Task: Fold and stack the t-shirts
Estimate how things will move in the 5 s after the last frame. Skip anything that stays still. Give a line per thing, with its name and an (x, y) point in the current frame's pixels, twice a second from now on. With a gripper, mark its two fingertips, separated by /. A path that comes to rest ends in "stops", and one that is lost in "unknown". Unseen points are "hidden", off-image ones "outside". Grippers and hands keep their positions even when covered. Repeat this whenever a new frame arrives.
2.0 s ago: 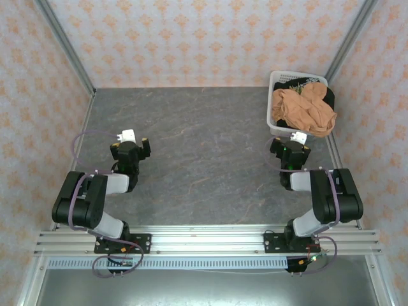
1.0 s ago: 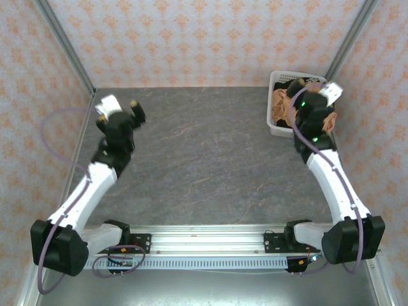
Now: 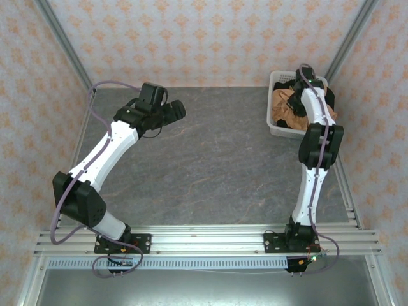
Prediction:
orange printed t-shirt: (303, 109) (259, 106) (213, 113) (175, 162) (181, 166) (181, 166) (181, 166) (182, 166) (200, 137) (206, 128) (188, 157)
white laundry basket: (299, 105) (299, 105) (299, 105) (299, 105) (302, 105) (310, 105) stops
black floral t-shirt: (303, 105) (303, 105) (303, 105) (303, 105) (305, 104) (311, 103) stops
robot's left gripper: (162, 118)/(180, 110) (157, 120)/(174, 112) (128, 123)/(149, 112) (114, 138)/(134, 127) (139, 148)/(156, 140) (170, 155)/(187, 153) (158, 147)/(176, 144) (162, 159)/(166, 159) (169, 135)/(169, 135) (164, 129)/(176, 125) (128, 137)/(144, 126)
robot's right gripper: (296, 110)/(299, 112) (301, 51)/(301, 51) (215, 40)/(215, 40) (193, 131)/(193, 131) (233, 124)/(247, 129) (265, 122)/(275, 127) (214, 145)/(230, 147) (221, 159)/(221, 159) (238, 90)/(238, 90) (228, 89)/(228, 89) (157, 168)/(164, 164)

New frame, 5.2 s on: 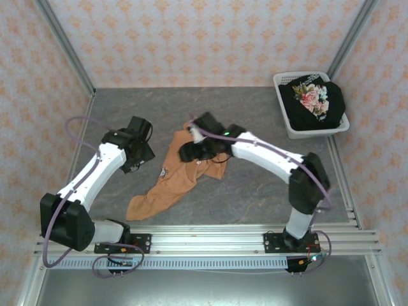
orange printed t-shirt: (180, 170) (181, 169) (182, 168) (191, 159) (197, 152) (198, 150) (198, 150) (198, 150) (199, 151) (201, 154) (203, 157)
robot's left gripper: (130, 165)/(146, 156) (179, 161)/(195, 163) (185, 157)/(185, 157) (157, 130)/(157, 130) (133, 132)/(142, 125) (155, 159)/(169, 159) (163, 157)/(176, 157) (163, 157)/(176, 157) (164, 156)/(176, 156) (163, 156)/(176, 156) (160, 156)/(174, 154)
robot's right gripper: (181, 158)/(194, 156) (219, 159)/(230, 163) (229, 159)/(229, 159) (264, 145)/(264, 145) (268, 137)/(273, 140) (234, 140)/(244, 145) (221, 144)/(228, 152) (220, 148)/(224, 156) (220, 148)/(221, 151) (231, 147)/(231, 147) (261, 181)/(261, 181)

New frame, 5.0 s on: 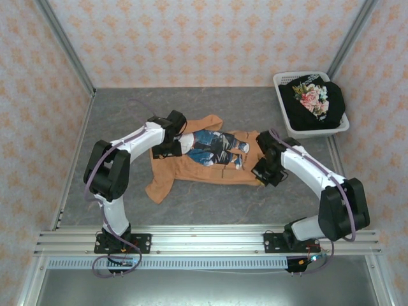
orange printed t-shirt: (203, 157) (208, 158) (209, 158) (210, 159) (210, 159) (210, 159) (210, 158) (210, 158) (206, 155) (207, 146) (209, 142)
robot's left gripper: (160, 156)/(174, 155) (174, 159)/(188, 160) (176, 167)/(178, 167) (164, 165)/(169, 165) (173, 169)/(184, 169) (178, 171)/(187, 171) (179, 169)/(179, 169) (147, 172)/(147, 172) (126, 185)/(126, 185) (143, 148)/(143, 148) (138, 175)/(138, 175)
robot's right gripper: (261, 182)/(261, 182) (269, 189)/(269, 189) (271, 188)/(271, 188) (274, 185)/(274, 185) (274, 184)/(274, 184) (274, 184)/(274, 184) (274, 184)/(274, 184) (276, 183)/(276, 183) (275, 175)/(275, 175) (280, 147)/(280, 147) (280, 160)/(280, 160)

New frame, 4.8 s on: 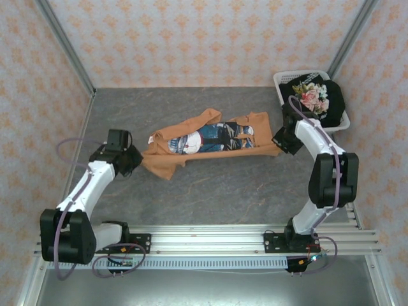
orange printed t-shirt: (208, 140) (210, 143) (211, 140) (211, 140) (211, 140) (208, 135) (198, 121) (185, 140) (196, 75) (195, 70) (200, 123)
robot's left gripper: (136, 161)/(137, 161) (137, 153)/(137, 153) (135, 159)/(146, 152) (156, 177)/(167, 170) (164, 169)/(165, 168) (147, 133)/(147, 133) (99, 109)/(99, 109) (93, 52)/(93, 51) (105, 26)/(105, 26) (121, 92)/(121, 92) (159, 184)/(159, 184)
robot's right gripper: (283, 149)/(283, 149) (280, 156)/(280, 156) (274, 154)/(274, 154) (274, 155)/(274, 155) (274, 159)/(274, 159) (273, 132)/(273, 132) (292, 101)/(292, 101) (274, 70)/(274, 70) (271, 30)/(271, 30) (270, 75)/(270, 75) (269, 162)/(269, 162)

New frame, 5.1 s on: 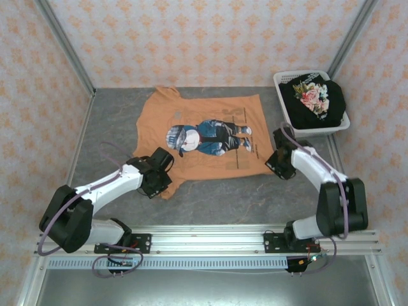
orange printed t-shirt: (201, 138) (206, 144) (205, 147) (205, 148) (205, 151) (207, 151) (207, 146) (207, 142) (208, 140) stops
robot's left gripper: (162, 188)/(162, 188) (150, 203)/(150, 203) (147, 209)/(147, 209) (146, 210)/(146, 210) (150, 211)/(150, 211) (170, 202)/(170, 202) (171, 170)/(171, 170) (168, 138)/(168, 138) (167, 124)/(167, 124) stops
robot's right gripper: (276, 171)/(276, 171) (281, 187)/(281, 187) (277, 186)/(285, 195) (271, 194)/(275, 201) (275, 200)/(275, 200) (276, 191)/(276, 191) (278, 179)/(278, 179) (278, 168)/(278, 168) (277, 159)/(277, 159) (275, 157)/(275, 157) (277, 147)/(281, 152)

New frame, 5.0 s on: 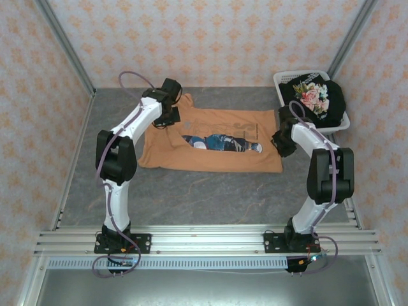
orange printed t-shirt: (208, 138) (208, 138) (208, 138) (207, 139) (201, 147) (199, 150) stops
robot's left gripper: (167, 122)/(167, 122) (158, 123)/(170, 120) (143, 161)/(152, 156) (140, 164)/(143, 162) (131, 182)/(135, 179) (150, 163)/(161, 154) (160, 162)/(166, 156) (172, 150)/(172, 150) (180, 146)/(180, 146) (179, 147)/(189, 143) (176, 150)/(189, 144)
robot's right gripper: (277, 147)/(281, 152) (276, 148)/(280, 154) (274, 162)/(279, 169) (273, 171)/(278, 176) (271, 182)/(276, 187) (258, 157)/(268, 166) (252, 150)/(261, 159) (252, 151)/(261, 160) stops

